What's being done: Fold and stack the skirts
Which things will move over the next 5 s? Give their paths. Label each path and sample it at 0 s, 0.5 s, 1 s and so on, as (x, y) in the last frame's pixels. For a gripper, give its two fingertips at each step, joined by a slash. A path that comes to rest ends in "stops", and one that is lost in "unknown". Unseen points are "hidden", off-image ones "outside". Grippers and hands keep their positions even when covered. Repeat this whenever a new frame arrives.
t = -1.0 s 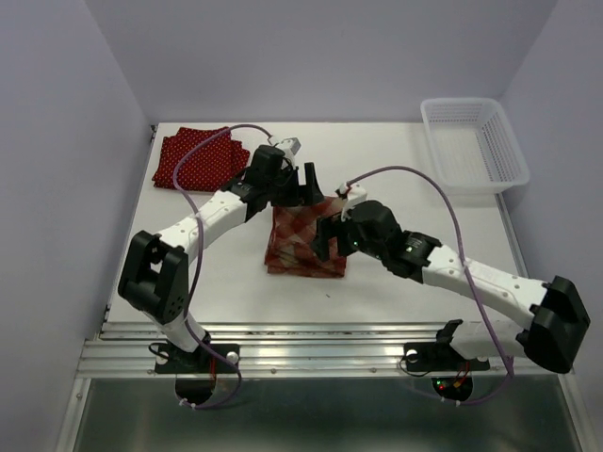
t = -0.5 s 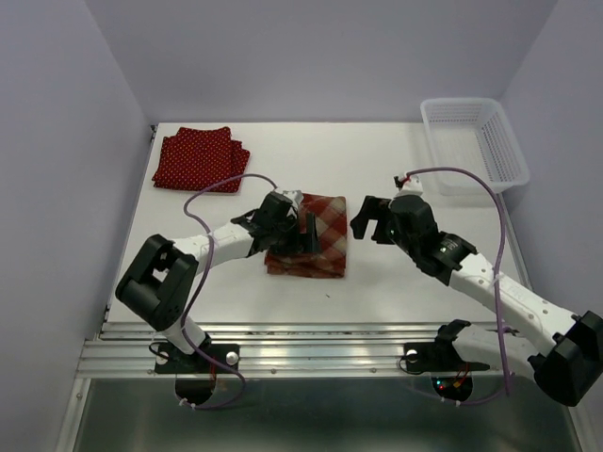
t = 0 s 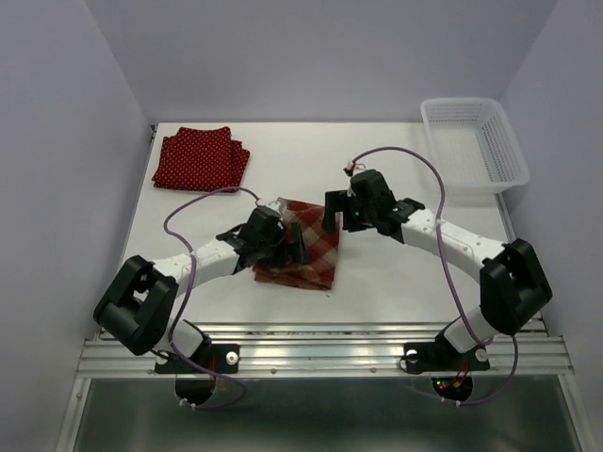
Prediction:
red plaid skirt: (301, 245) (298, 247) (314, 245) (340, 247) (343, 253) (344, 253) (345, 249) (340, 245) (335, 241) (325, 233) (283, 193)
robot's left gripper: (281, 260)/(307, 257) (262, 247)/(290, 242) (257, 248)/(285, 240) (268, 253)/(294, 247) (287, 261)/(312, 257) (302, 253)/(319, 251) (314, 246)/(314, 246) (308, 240)/(309, 240) (307, 238)/(308, 238) (294, 223)/(295, 223) (265, 170)/(267, 170)
robot's right gripper: (324, 224)/(351, 220) (294, 236)/(311, 222) (310, 224)/(332, 219) (339, 258)/(361, 261) (352, 243)/(378, 245) (356, 244)/(383, 246) (359, 242)/(387, 241) (329, 220)/(352, 216) (346, 224)/(367, 228) (358, 206)/(381, 206) (376, 208)/(403, 207)

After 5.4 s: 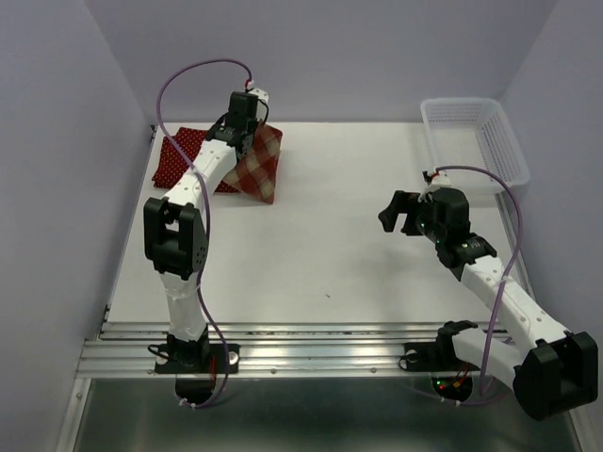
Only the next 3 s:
red plaid skirt: (253, 164) (239, 155) (239, 142) (232, 140) (219, 148) (210, 151) (205, 152)
robot's left gripper: (233, 138)/(235, 138) (217, 125)/(219, 126) (217, 112)/(219, 113) (207, 112)/(209, 113) (190, 128)/(191, 128) (158, 128)/(185, 133) (154, 116)/(186, 112)

